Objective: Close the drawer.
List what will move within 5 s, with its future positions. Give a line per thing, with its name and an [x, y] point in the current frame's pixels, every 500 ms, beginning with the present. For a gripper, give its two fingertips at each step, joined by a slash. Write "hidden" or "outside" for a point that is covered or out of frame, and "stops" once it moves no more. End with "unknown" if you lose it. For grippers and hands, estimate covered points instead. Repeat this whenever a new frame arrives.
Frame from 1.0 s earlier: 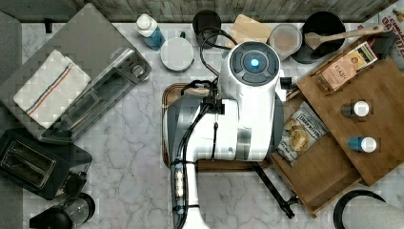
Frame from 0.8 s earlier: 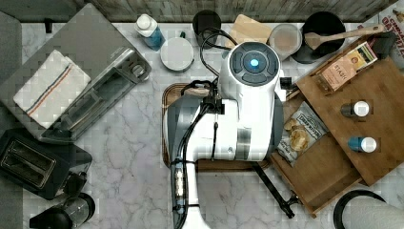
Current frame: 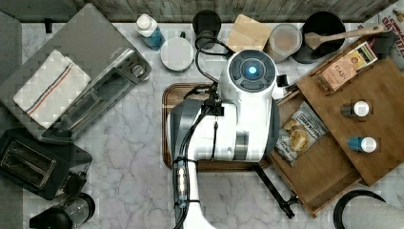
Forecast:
wooden drawer with black handle: [304, 150] [304, 150] [304, 150] [304, 150] [304, 150] [304, 150] [305, 149] [315, 142] [331, 130] [348, 118] [352, 115]
bag of potato chips: [297, 133] [297, 133] [297, 133] [297, 133] [297, 133] [298, 133] [298, 133] [308, 126] [325, 114] hidden hidden
gripper: [233, 106]/[228, 103] [214, 107]/[208, 105] [207, 128]/[202, 129] [216, 152]/[212, 154] [237, 167]/[232, 170] [259, 184]/[255, 186] [264, 184]/[259, 187] [266, 177]/[263, 180] [284, 161]/[281, 164] [303, 143]/[300, 146] [307, 141]/[303, 144]

